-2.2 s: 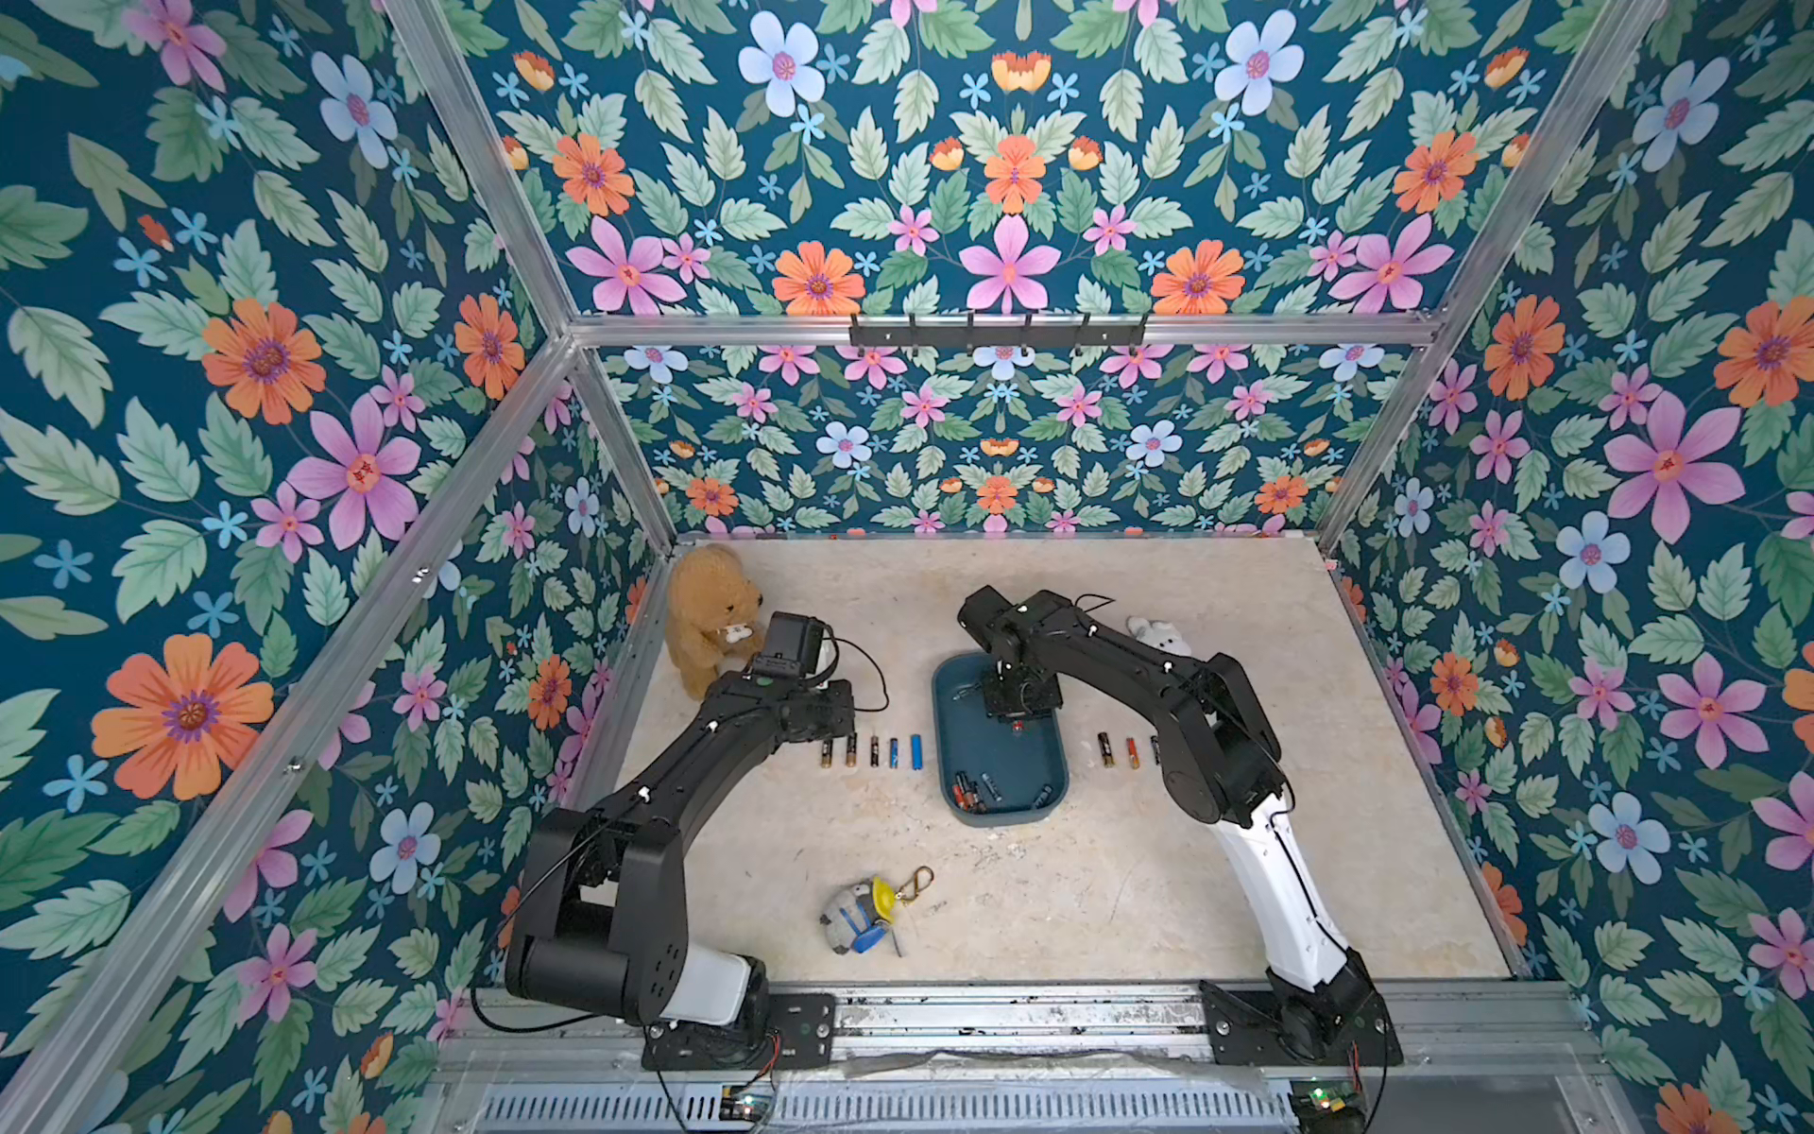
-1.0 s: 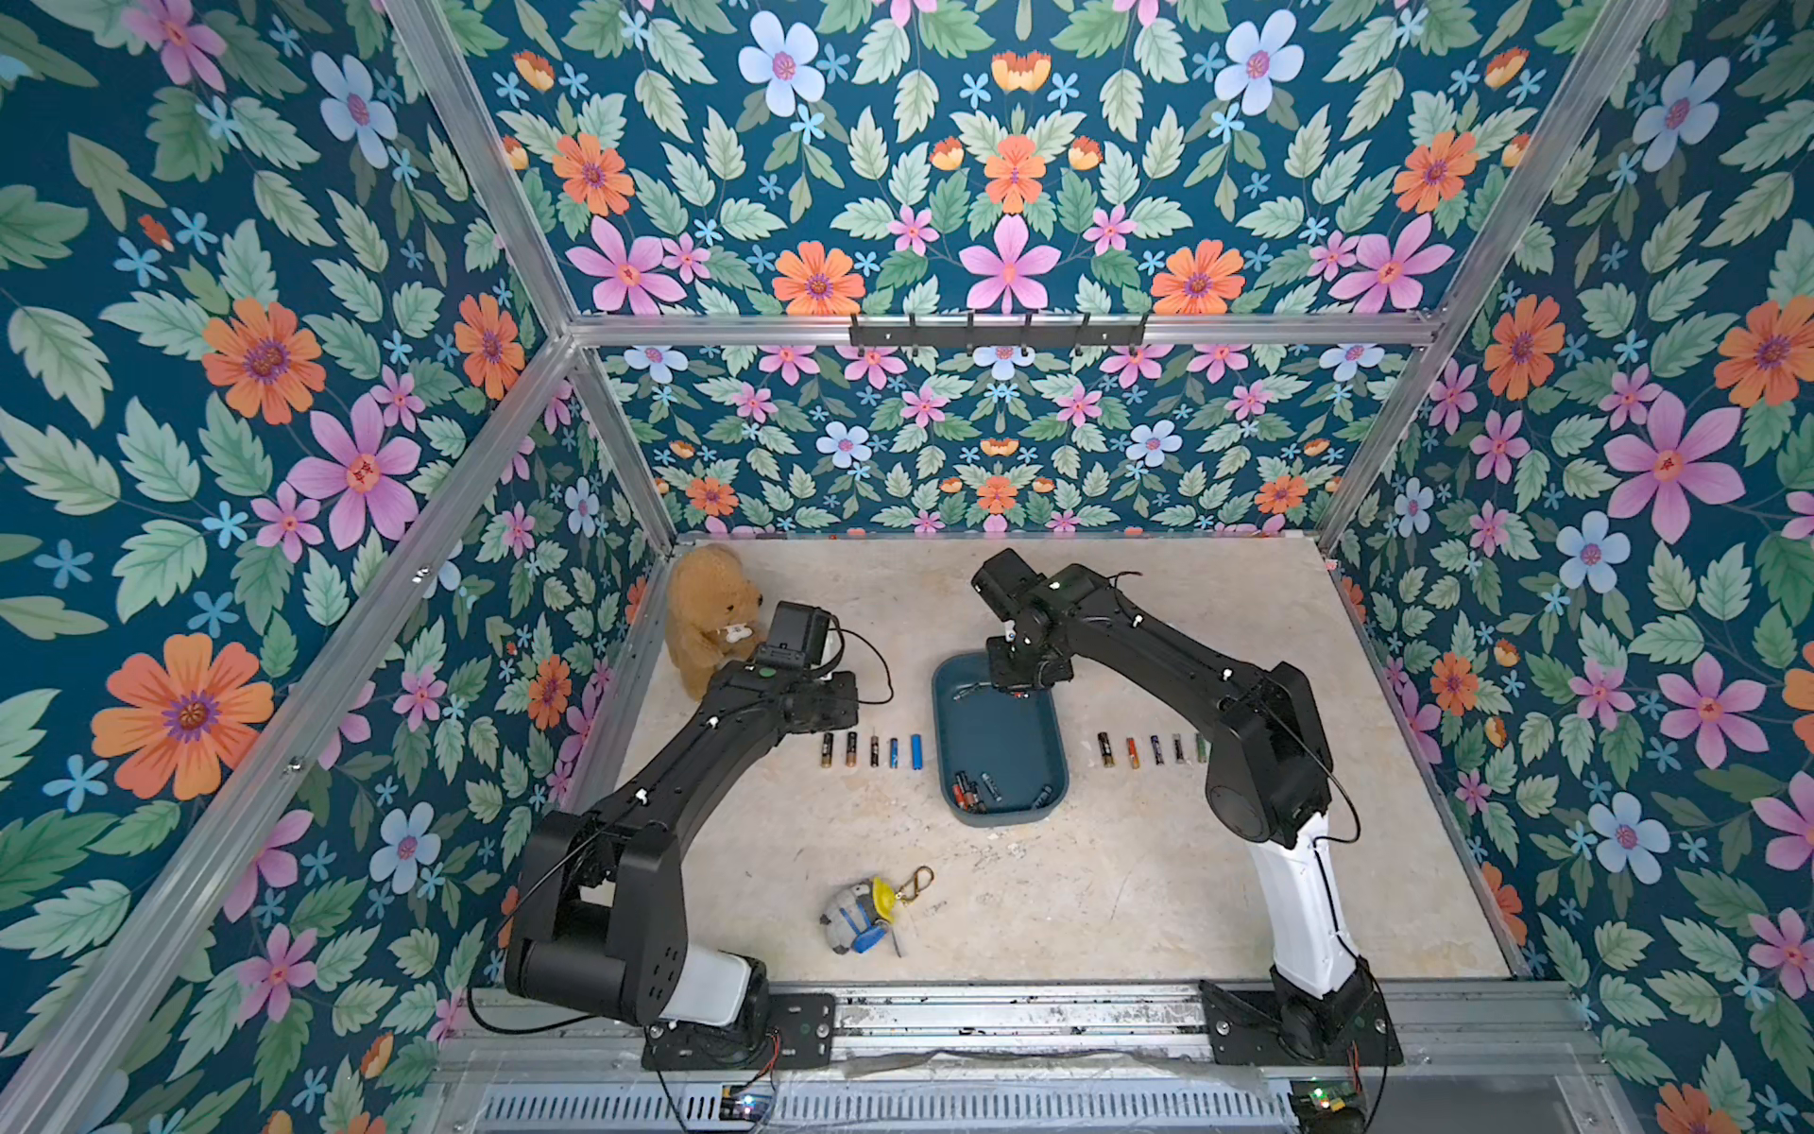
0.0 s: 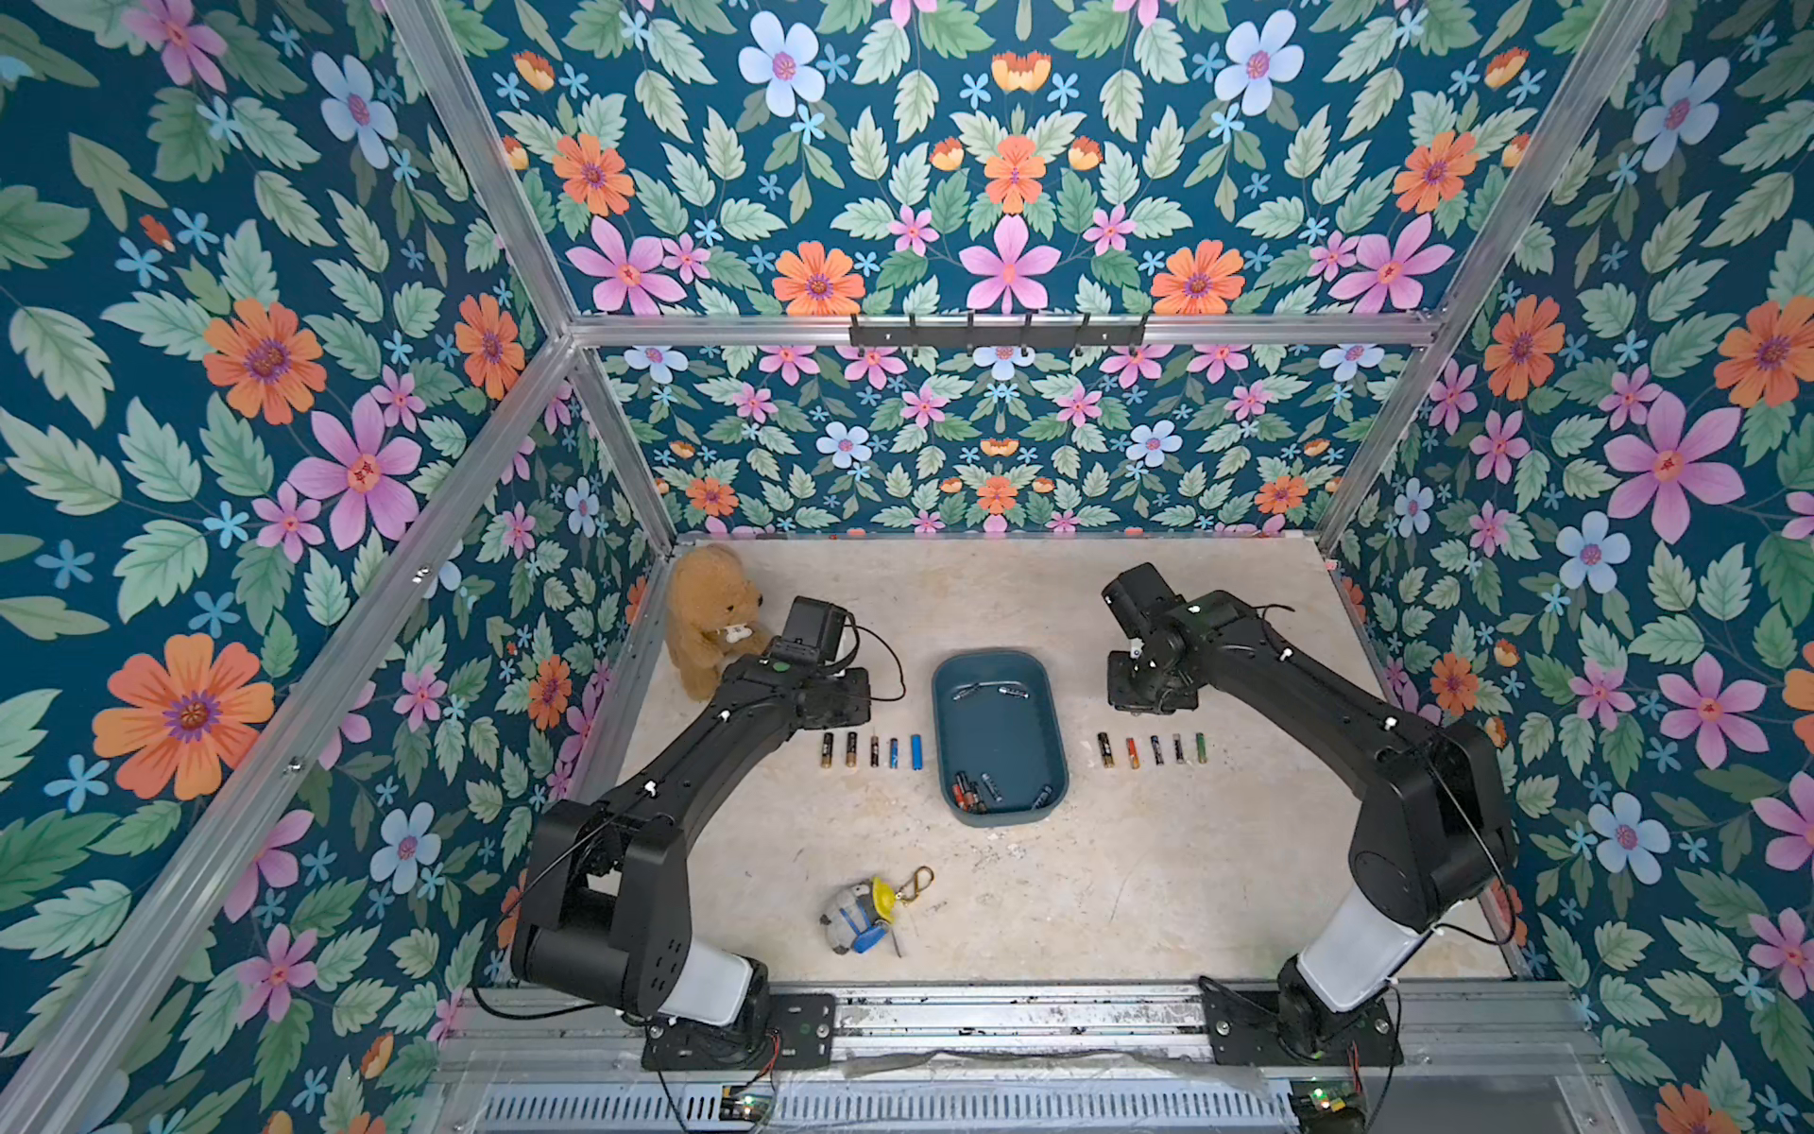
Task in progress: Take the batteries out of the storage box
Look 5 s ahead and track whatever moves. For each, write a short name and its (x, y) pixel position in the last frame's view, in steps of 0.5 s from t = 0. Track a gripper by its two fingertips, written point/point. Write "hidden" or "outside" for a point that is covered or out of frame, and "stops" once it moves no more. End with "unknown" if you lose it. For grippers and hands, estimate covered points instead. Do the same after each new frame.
red battery: (1151, 706) (1224, 734) stops
right gripper: (1145, 709)/(1156, 709) (1219, 737)/(1230, 737) stops

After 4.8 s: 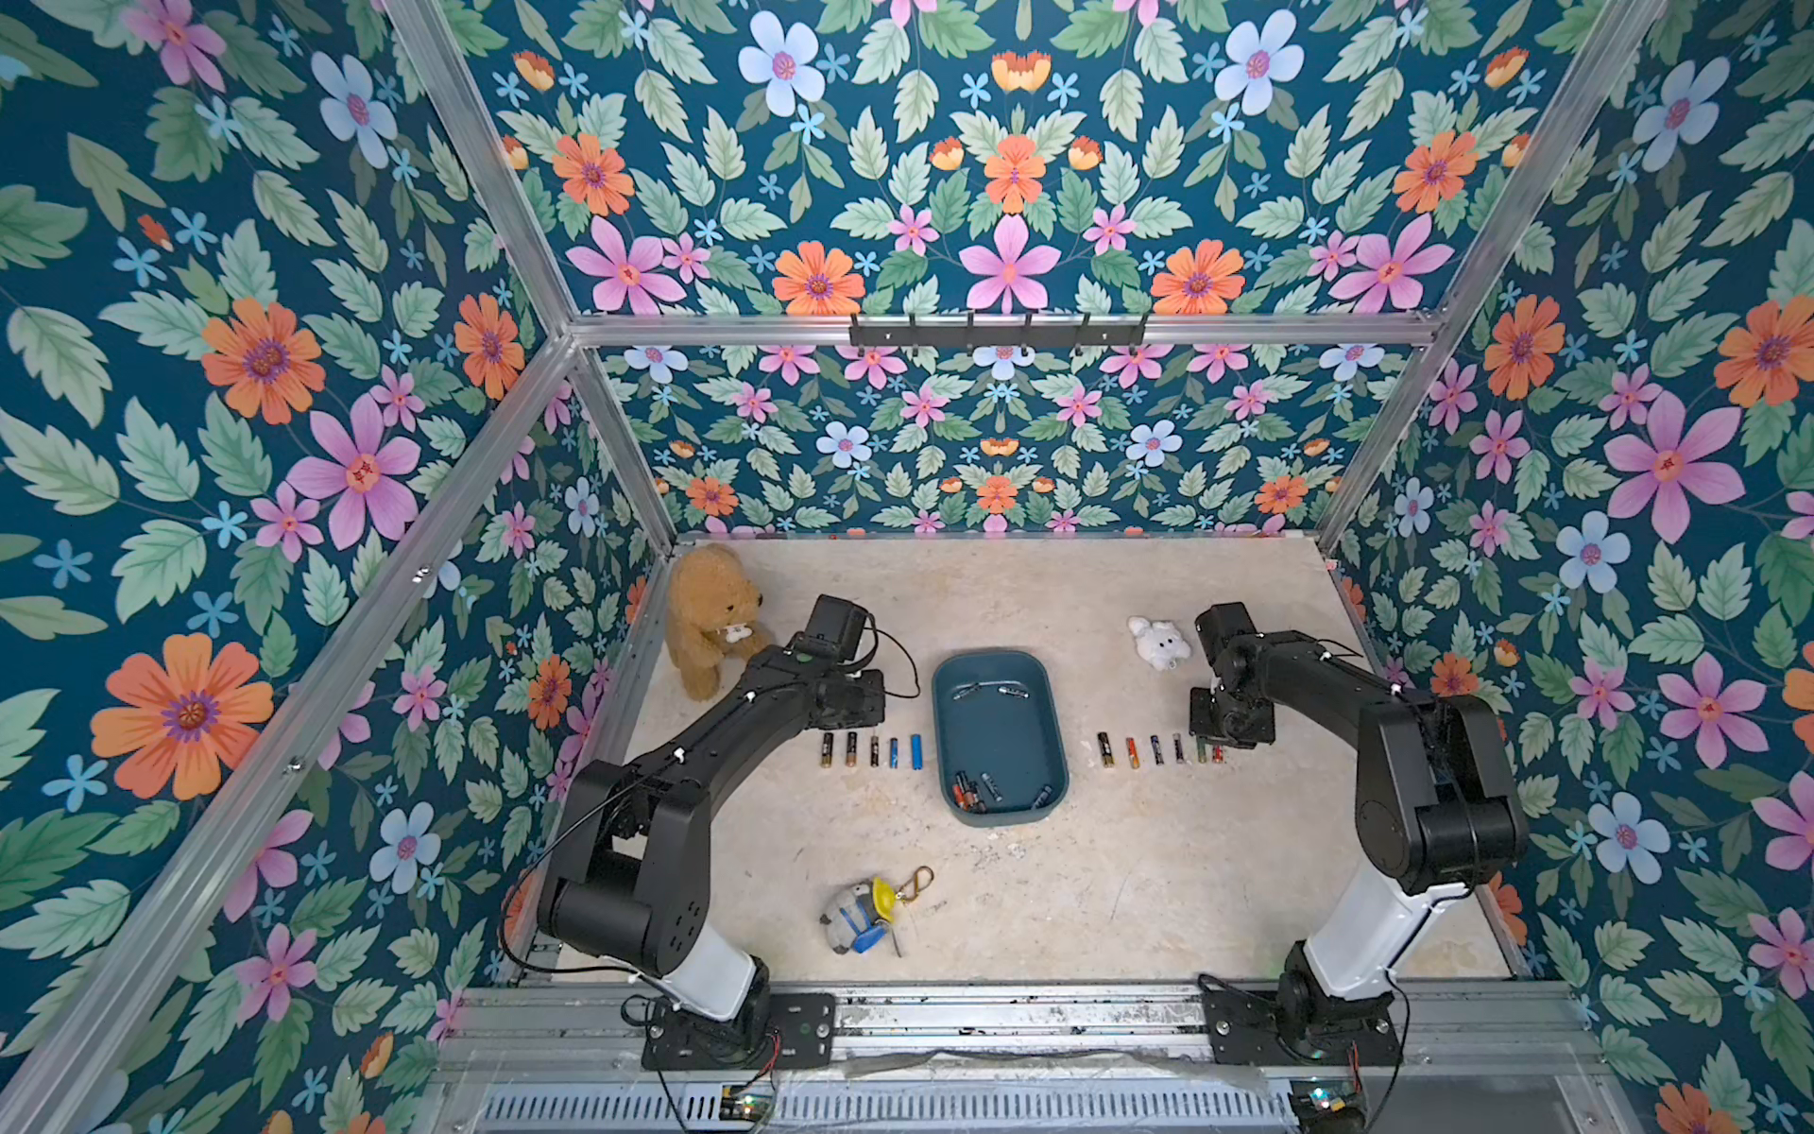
black battery: (986, 788) (986, 788) (986, 788) (986, 788) (986, 788) (986, 788) (986, 788) (986, 788) (986, 781) (986, 763) (970, 739)
left gripper: (848, 729)/(865, 729) (848, 723)/(865, 723) (865, 709)/(882, 709) (928, 720)/(945, 721) (984, 755)/(1001, 759) (982, 784)/(999, 789) (978, 790)/(994, 793) (980, 787)/(993, 790) (981, 778)/(992, 781) (980, 761)/(991, 763) (964, 736)/(976, 739)
right gripper: (1210, 743)/(1227, 743) (1210, 737)/(1227, 737) (1171, 696)/(1188, 696) (1136, 686)/(1153, 686) (1152, 688)/(1169, 688) stops

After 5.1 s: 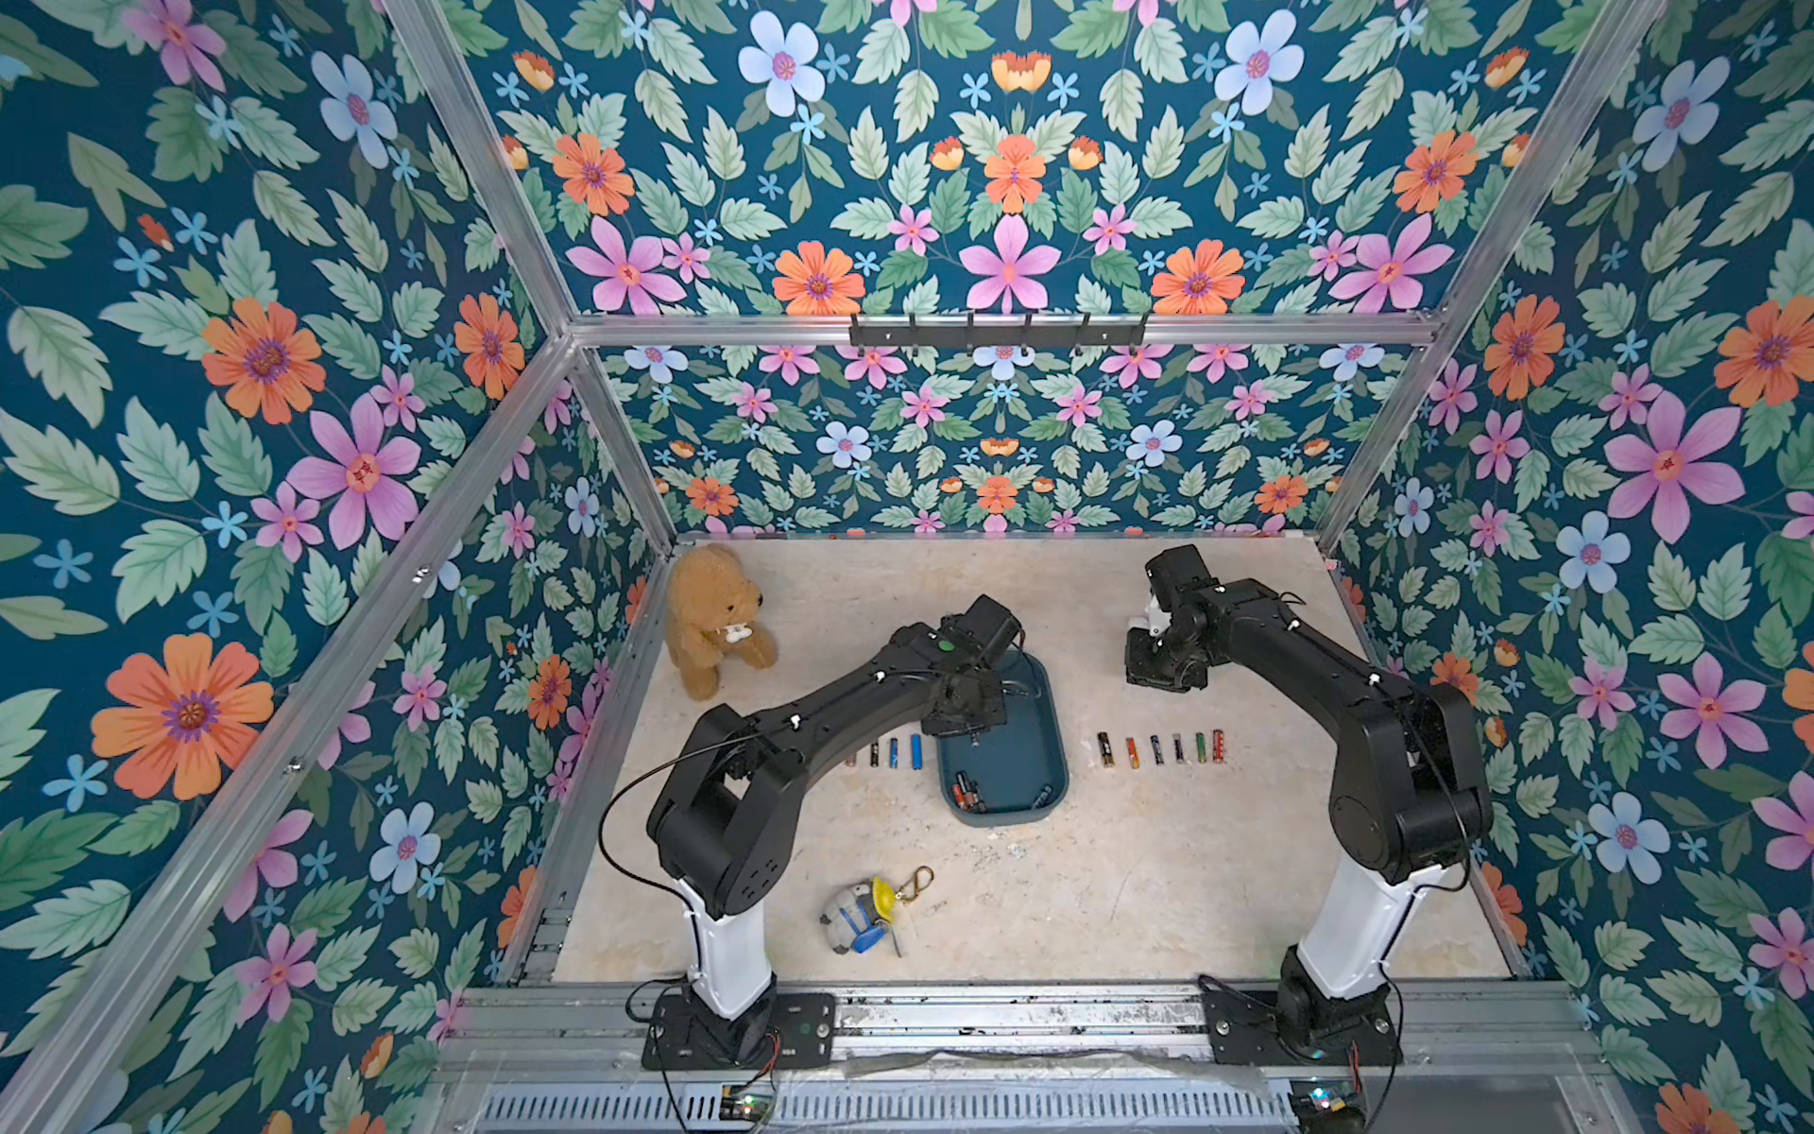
black battery: (966, 734) (918, 712) (859, 706) (811, 717) (795, 730) (797, 738) stops
left gripper: (961, 731)/(972, 734) (912, 709)/(924, 710) (854, 704)/(865, 704) (805, 714)/(817, 714) (789, 727)/(800, 727) (792, 735)/(803, 735) stops

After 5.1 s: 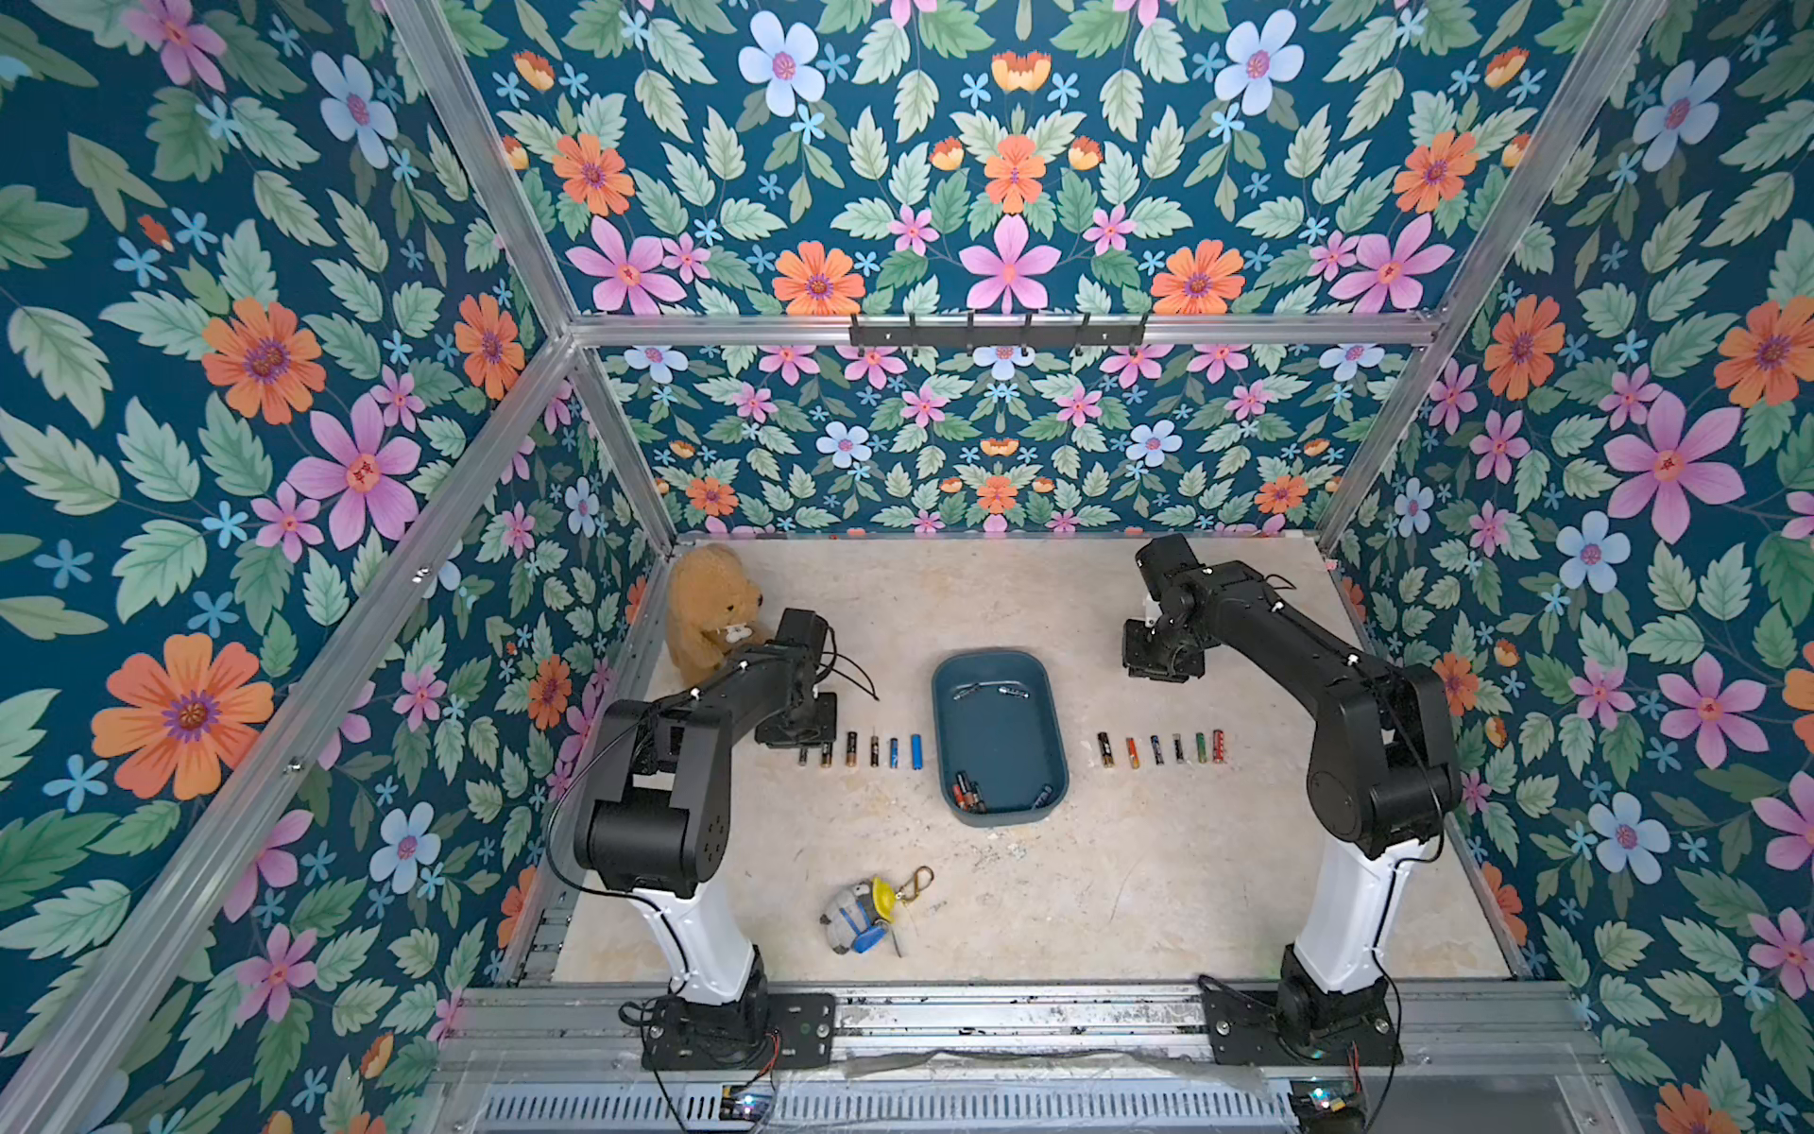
black and copper battery: (966, 788) (966, 788) (966, 788) (966, 788) (966, 788) (966, 788) (976, 788) (989, 787) (1002, 776) (1010, 763) (1015, 764)
right gripper: (1148, 678)/(1165, 678) (1140, 671)/(1157, 671) (1103, 678)/(1120, 678) (1042, 722)/(1059, 721) (992, 772)/(1009, 768) (972, 788)/(989, 782) (974, 784)/(989, 780) (980, 778)/(993, 776) (994, 768)/(1006, 765) (1004, 755)/(1016, 752) (1009, 758)/(1021, 756)

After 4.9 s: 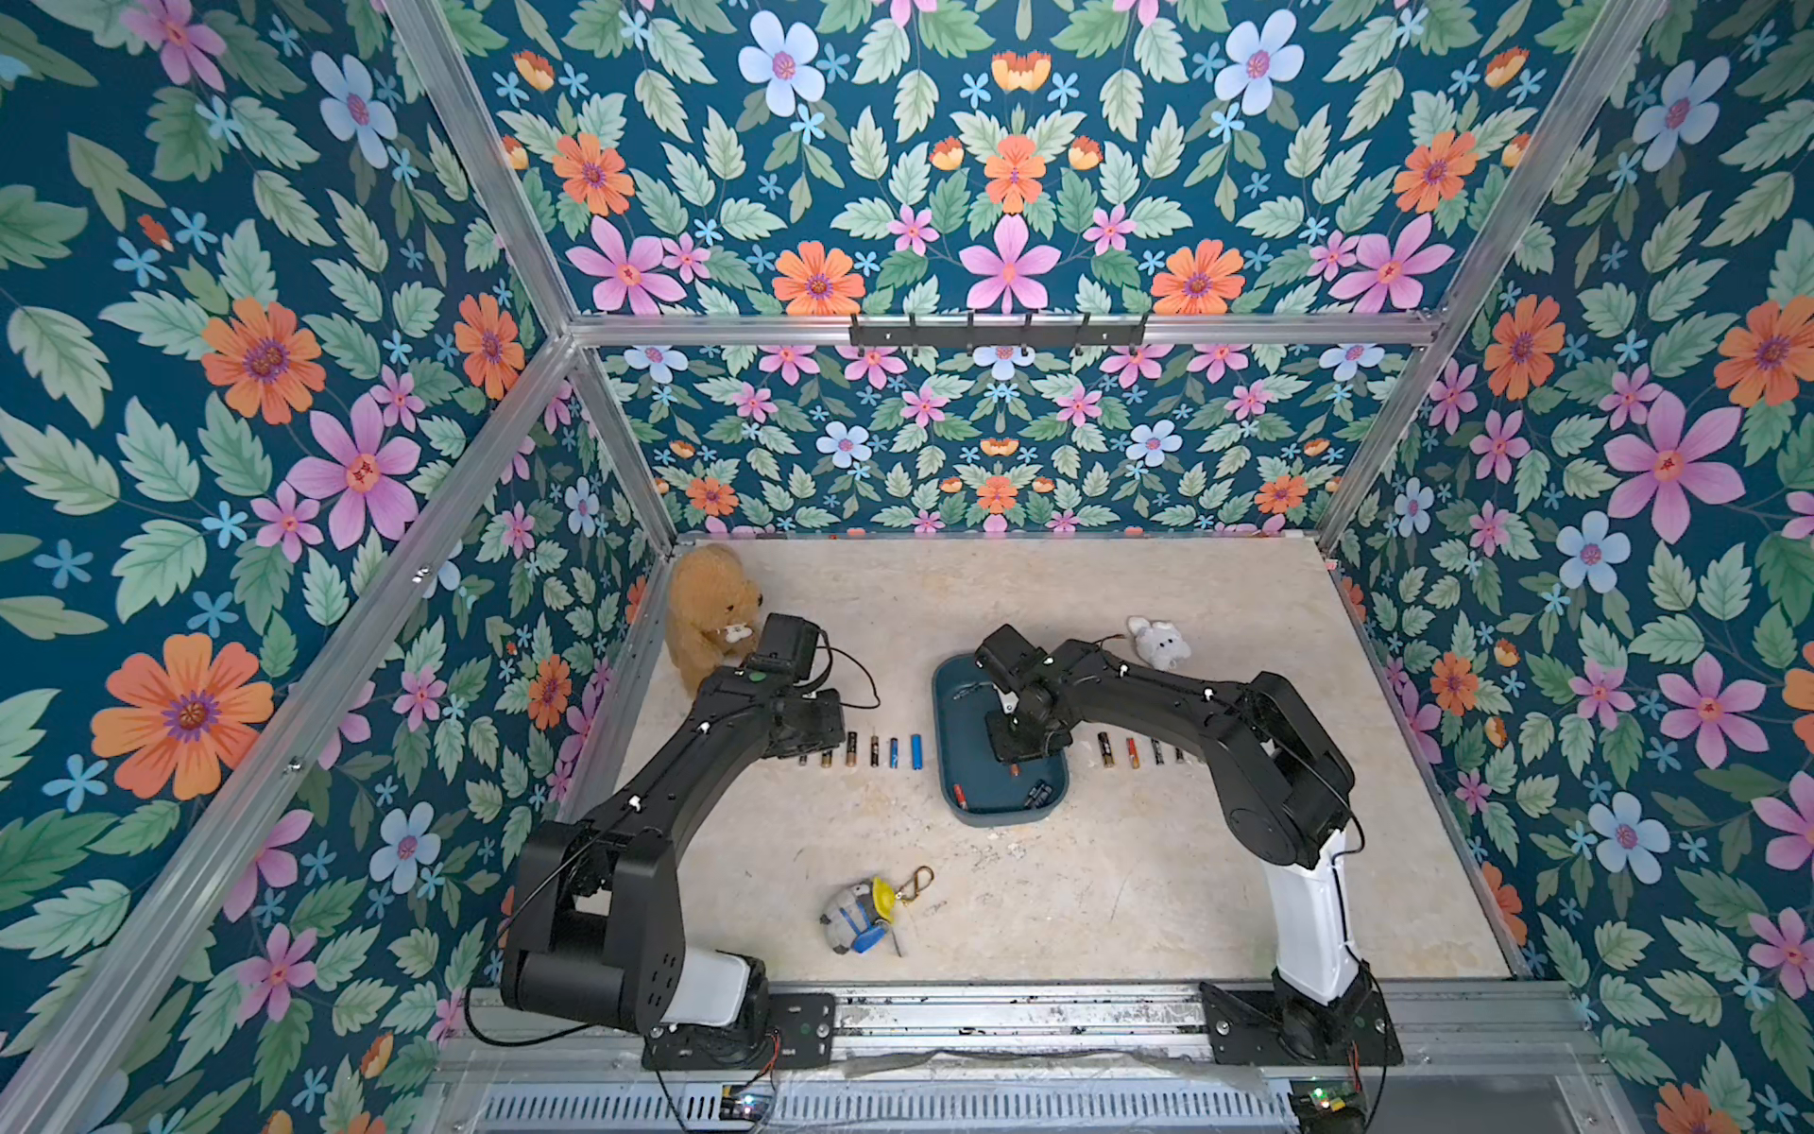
black and copper battery: (1015, 765) (1016, 757) (1027, 742) (1084, 744) (1127, 781) (1124, 818) stops
left gripper: (805, 751)/(822, 751) (807, 753)/(824, 753) (810, 753)/(827, 753) (813, 754)/(830, 754) (816, 757)/(833, 757) (823, 757)/(839, 757) (829, 756)/(846, 756) (832, 755)/(849, 755) (835, 752)/(852, 752) (864, 740)/(882, 740) (911, 744)/(928, 746)
right gripper: (1009, 760)/(1020, 757) (1011, 753)/(1022, 750) (1021, 741)/(1032, 738) (1079, 744)/(1090, 741) (1121, 781)/(1133, 778) (1118, 818)/(1130, 815) (1116, 826)/(1128, 823) (1115, 827)/(1126, 824) (1112, 828)/(1127, 825) (1115, 801)/(1132, 799) (1122, 792)/(1139, 789)

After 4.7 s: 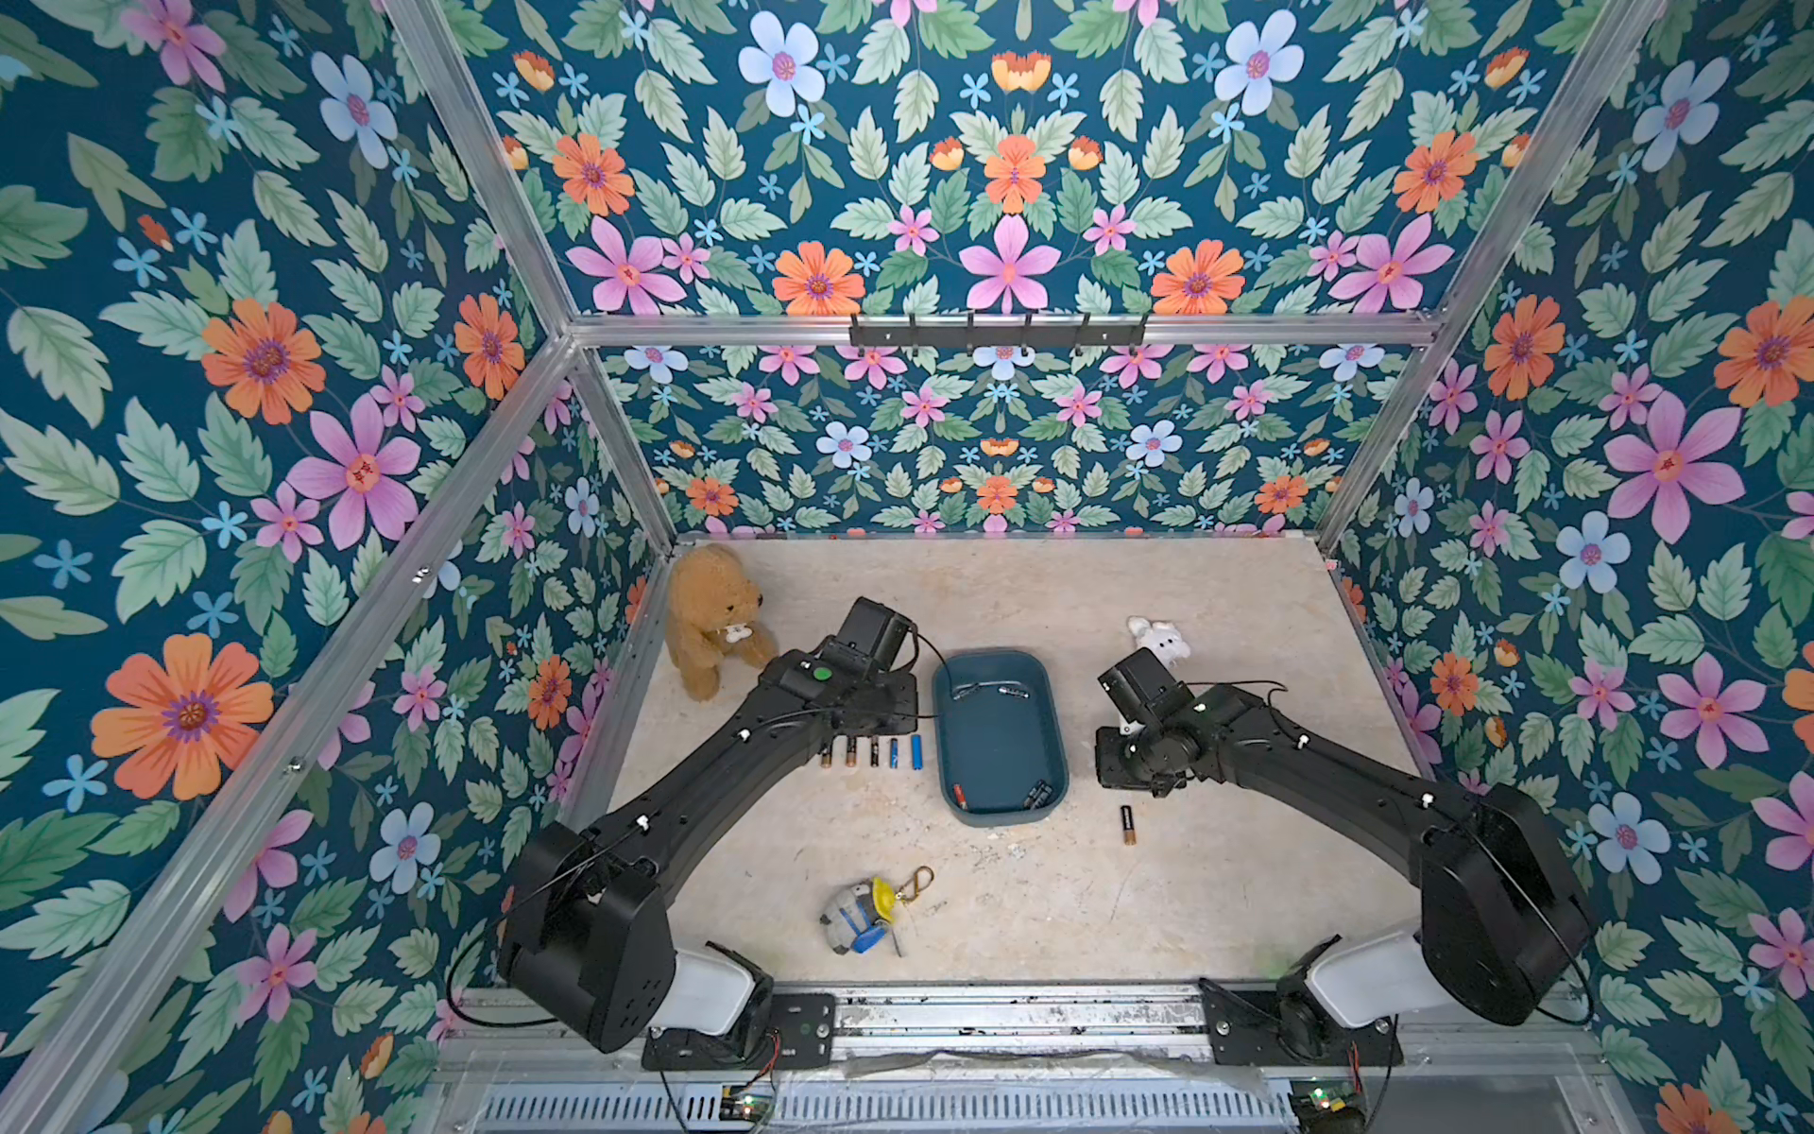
orange-red battery: (958, 794) (958, 794) (958, 794) (958, 794) (958, 794) (958, 794) (958, 794) (958, 794) (949, 801) (960, 797) (1008, 791)
left gripper: (879, 734)/(896, 734) (927, 748)/(944, 751) (962, 765)/(978, 764) (997, 781)/(1011, 776) (1017, 784)/(1031, 777) (989, 709)/(1006, 712) (916, 720)/(933, 723) (927, 729)/(944, 729) (929, 731)/(946, 731) (937, 724)/(952, 724) (938, 715)/(952, 715)
right gripper: (1117, 788)/(1134, 785) (1125, 794)/(1142, 791) (1133, 778)/(1150, 776) (1140, 761)/(1157, 761) (1139, 759)/(1156, 759) (1137, 754)/(1154, 754) (1137, 748)/(1154, 748) (1139, 754)/(1156, 754) (1144, 761)/(1161, 761) (1148, 763)/(1165, 763) (1159, 755)/(1175, 755)

